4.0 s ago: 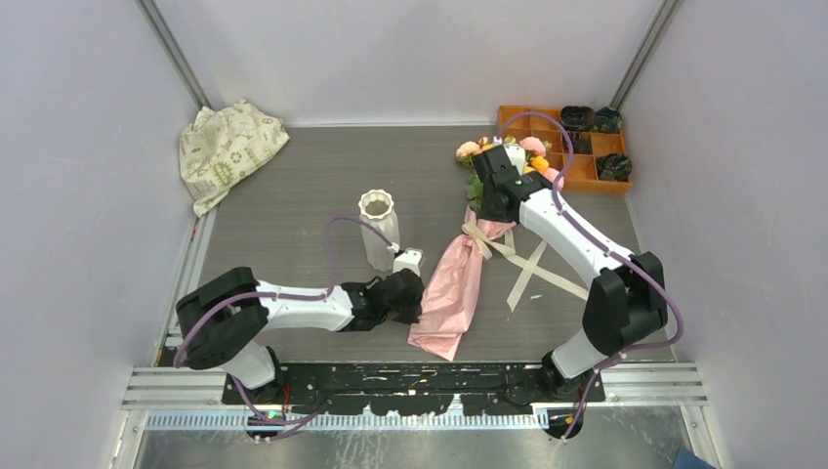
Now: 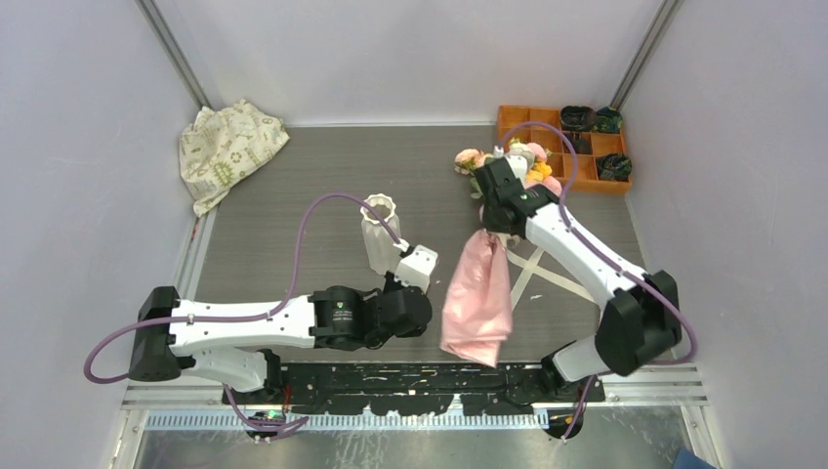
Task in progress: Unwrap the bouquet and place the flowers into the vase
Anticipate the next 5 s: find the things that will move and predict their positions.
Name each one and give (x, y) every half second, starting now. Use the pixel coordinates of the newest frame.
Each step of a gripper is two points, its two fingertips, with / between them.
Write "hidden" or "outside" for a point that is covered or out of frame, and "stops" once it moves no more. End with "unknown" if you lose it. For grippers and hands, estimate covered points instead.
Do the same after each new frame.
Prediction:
pink-wrapped flower bouquet: (495, 244) (502, 253) (508, 262) (507, 264) (500, 263) (487, 264) (466, 265) (462, 261) (481, 272) (498, 283) (495, 294)
cream ribbon: (536, 267) (532, 269) (529, 272) (530, 272) (529, 272) (524, 274) (515, 278) (510, 280) (507, 294) (503, 307) (494, 314)
robot's left gripper: (417, 297)/(419, 298) (428, 302)/(430, 303) (456, 311)/(457, 312) (460, 315)/(461, 316) (460, 315)/(461, 316) (462, 309)/(463, 310) (431, 321)/(433, 321) (407, 327)/(408, 328) (389, 323)/(390, 323) (392, 321)/(393, 322) (385, 325)/(386, 325)
robot's right gripper: (496, 225)/(496, 225) (513, 252)/(525, 255) (500, 276)/(511, 278) (501, 266)/(511, 268) (504, 267)/(504, 267) (466, 240)/(467, 240) (453, 262)/(453, 262) (458, 268)/(458, 268) (472, 273)/(472, 273) (475, 287)/(476, 287) (463, 296)/(474, 299)

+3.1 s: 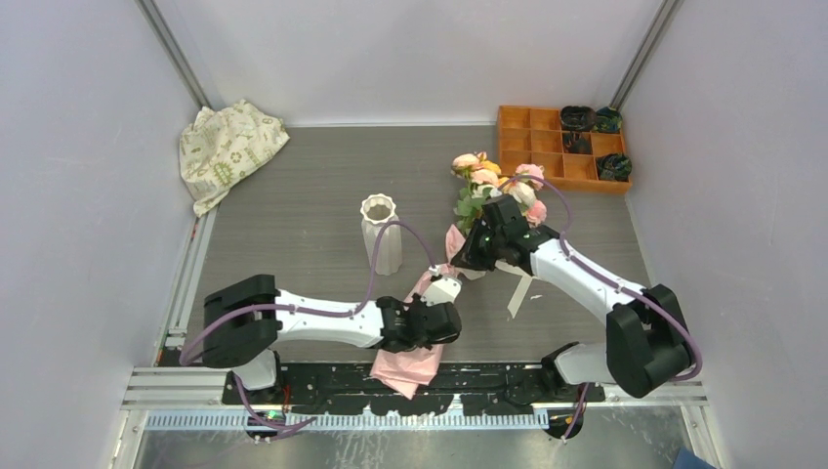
pink-wrapped flower bouquet: (461, 266) (467, 263) (486, 274) (497, 285) (494, 297) stops
cream ribbon: (512, 279) (509, 283) (506, 297) (501, 309) (492, 316) stops
robot's left gripper: (424, 326)/(425, 326) (399, 326)/(401, 326) (387, 324)/(389, 324) (393, 321)/(394, 321) (385, 323)/(386, 324) (385, 323)/(386, 323) (394, 320)/(396, 320) (400, 318)/(401, 318) stops
robot's right gripper: (453, 263)/(453, 263) (461, 272)/(461, 272) (475, 272)/(476, 273) (471, 293)/(473, 293) (464, 298)/(474, 301) (466, 301)/(472, 302) (467, 303)/(472, 304) (471, 311)/(477, 312) (462, 318)/(467, 319) (473, 315)/(477, 316) (459, 298)/(467, 299)

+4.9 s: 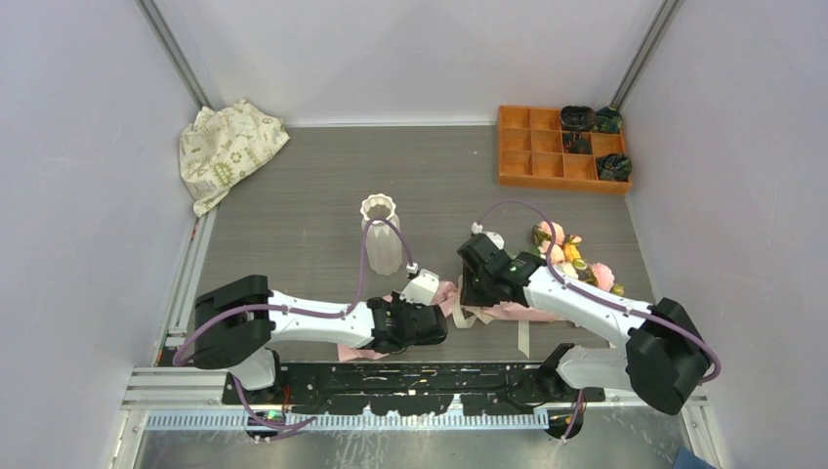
pink-wrapped flower bouquet: (492, 297) (492, 297) (495, 291) (504, 275) (532, 263) (530, 280) (520, 283) (492, 285) (490, 308) (489, 332) (474, 343)
cream ribbon: (490, 316) (490, 316) (497, 314) (518, 310) (504, 306) (481, 305) (480, 308) (486, 313) (484, 327) (482, 341) (469, 353)
robot's left gripper: (402, 317)/(403, 318) (402, 317)/(403, 318) (402, 317)/(404, 318) (403, 317)/(404, 318) (399, 317)/(401, 318) (397, 314)/(398, 315) (400, 312)/(401, 312) (402, 318)/(404, 319) (417, 318)/(418, 319) (437, 319)/(439, 320) (417, 333)/(418, 334)
robot's right gripper: (462, 301)/(469, 302) (455, 297)/(460, 298) (464, 285)/(464, 285) (469, 279)/(470, 279) (451, 278)/(451, 278) (439, 280)/(439, 280) (443, 277)/(443, 277) (489, 274)/(489, 274) (499, 295)/(499, 295) (485, 328)/(485, 328) (462, 340)/(462, 340)

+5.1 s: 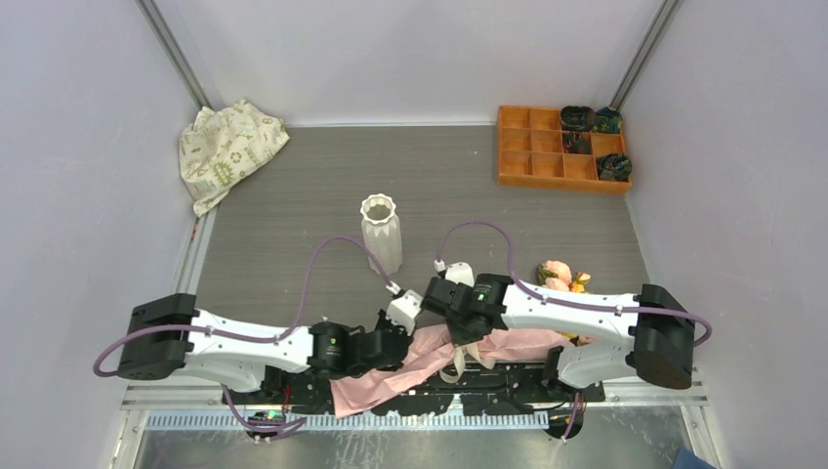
pink-wrapped flower bouquet: (471, 345) (468, 343) (468, 345) (468, 346) (467, 351) (460, 358) (454, 362) (458, 356) (470, 345) (483, 313) (488, 269)
cream ribbon: (466, 355) (461, 356) (464, 355) (467, 353) (463, 348) (453, 340) (448, 338) (448, 335) (448, 329) (461, 321) (483, 318)
robot's left gripper: (411, 335)/(413, 336) (423, 351)/(423, 352) (413, 336)/(414, 337) (398, 330)/(399, 330) (406, 332)/(407, 333) (440, 337)/(442, 341) (448, 347)/(450, 353) (438, 340)/(442, 347) (451, 334)/(455, 340) (447, 336)/(450, 342) (439, 349)/(442, 355)
robot's right gripper: (462, 340)/(462, 340) (454, 338)/(454, 338) (450, 338)/(450, 338) (464, 336)/(464, 336) (474, 352)/(474, 352) (454, 361)/(454, 361) (446, 366)/(446, 366) (452, 358)/(452, 358) (463, 330)/(464, 330) (476, 293)/(476, 293) (497, 251)/(497, 251)

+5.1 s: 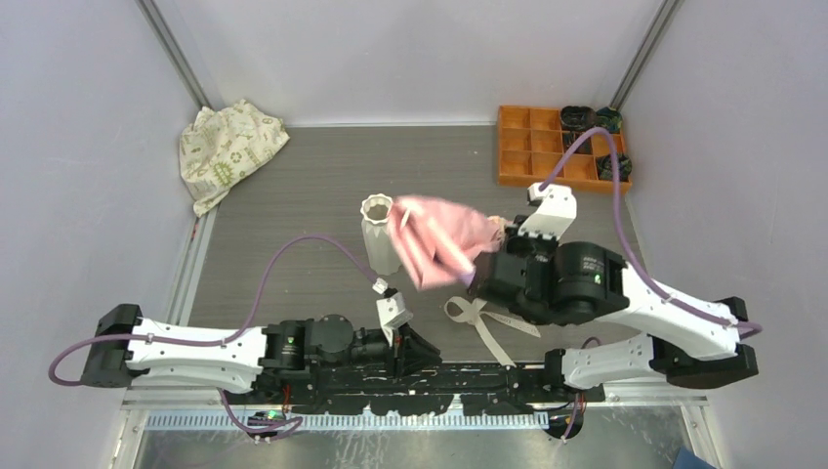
pink-wrapped flower bouquet: (489, 263) (495, 212) (487, 228) (479, 243) (476, 249) (478, 240) (482, 225) stops
cream ribbon: (486, 317) (486, 283) (484, 277) (478, 279) (475, 280) (473, 273) (471, 262) (470, 261) (470, 263) (470, 263) (468, 252)
robot's left gripper: (439, 351)/(442, 357) (437, 350)/(439, 356) (439, 343)/(441, 348) (437, 336)/(439, 342) (437, 332)/(439, 337) (427, 328)/(430, 334) (427, 329)/(430, 334) (428, 330)/(431, 335) (429, 331)/(432, 336) (423, 328)/(426, 333) (423, 328)/(426, 333)
robot's right gripper: (508, 238)/(508, 239) (523, 181)/(523, 181) (482, 206)/(483, 207) (475, 220)/(486, 224) (460, 243)/(470, 247) (461, 244)/(461, 244) (463, 177)/(469, 180) (461, 217)/(474, 220) (478, 261)/(492, 263) (468, 263)/(482, 266) (471, 242)/(471, 242)

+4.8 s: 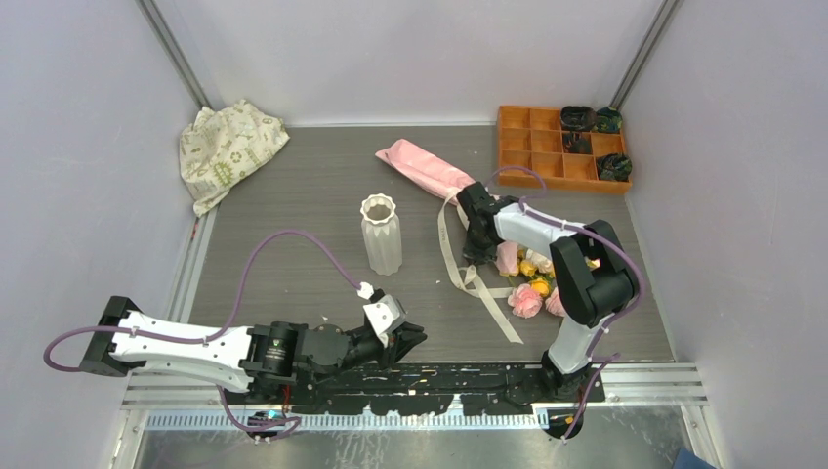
cream ribbon: (468, 263) (468, 229) (469, 218) (464, 229) (464, 229) (467, 223) (476, 213) (475, 221) (475, 225) (477, 222) (480, 218)
robot's left gripper: (423, 328)/(426, 333) (423, 328)/(426, 333) (418, 325)/(421, 329) (419, 325)/(422, 330) (417, 323)/(420, 328) (416, 321)/(419, 326) (415, 321)/(419, 326) (414, 320)/(417, 325) stops
robot's right gripper: (473, 263)/(473, 263) (487, 159)/(487, 159) (519, 146)/(532, 156) (460, 174)/(479, 181) (468, 187)/(480, 192) (486, 180)/(486, 180) (539, 159)/(546, 163) (477, 177)/(495, 183) (478, 183)/(491, 187) (487, 187)/(487, 187) (487, 167)/(494, 170)

